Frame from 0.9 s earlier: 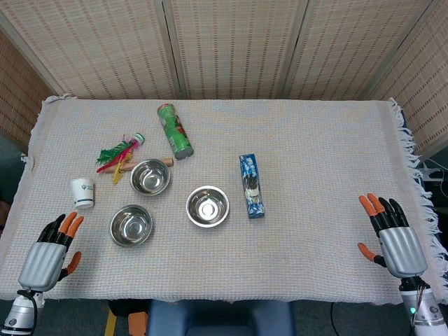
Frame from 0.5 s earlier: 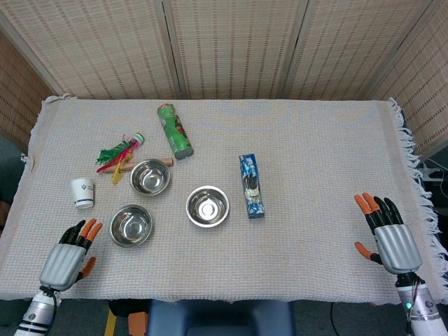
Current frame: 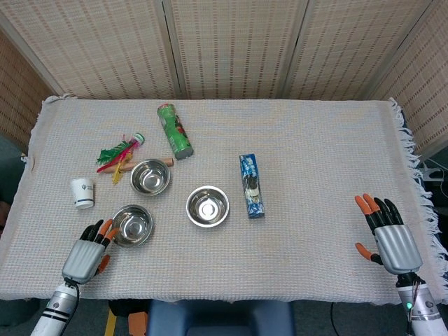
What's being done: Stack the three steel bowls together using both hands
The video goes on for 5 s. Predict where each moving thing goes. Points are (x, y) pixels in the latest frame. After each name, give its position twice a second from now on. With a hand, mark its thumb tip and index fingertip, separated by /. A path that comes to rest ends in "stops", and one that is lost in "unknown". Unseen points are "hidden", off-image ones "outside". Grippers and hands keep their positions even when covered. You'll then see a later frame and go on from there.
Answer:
steel bowl: (131, 225) (130, 227) (136, 211) (137, 183) (145, 176) (149, 177) stops
steel bowl: (207, 207) (207, 207) (207, 207) (207, 207) (207, 207) (207, 207) (207, 207) (207, 207) (207, 207) (202, 200) (178, 187)
left robot hand: (108, 256)/(117, 230) (119, 247)/(122, 234) (127, 232)/(127, 220) (129, 201)/(130, 190) (129, 191)/(132, 176) (133, 201)/(139, 170) (106, 225)/(109, 192) (95, 222)/(97, 188) (85, 220)/(84, 185) (76, 221)/(75, 186) (64, 220)/(60, 185)
right robot hand: (357, 244)/(356, 197) (359, 244)/(358, 197) (361, 244)/(361, 197) (365, 240)/(367, 192) (367, 238)/(370, 190) (349, 239)/(346, 193) (286, 238)/(267, 200) (250, 232)/(233, 209) (227, 225)/(217, 213) (216, 215)/(208, 206) (193, 205)/(186, 194)

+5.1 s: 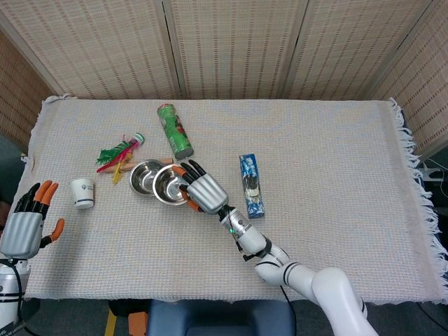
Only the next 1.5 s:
steel bowl: (173, 184) (150, 181) stops
left robot hand: (62, 220)/(57, 184) (47, 221)/(38, 185) (44, 223)/(35, 186) (38, 240)/(29, 202)
right robot hand: (188, 202)/(181, 191) (164, 199)/(156, 188) (171, 197)/(150, 164) (205, 197)/(185, 159)

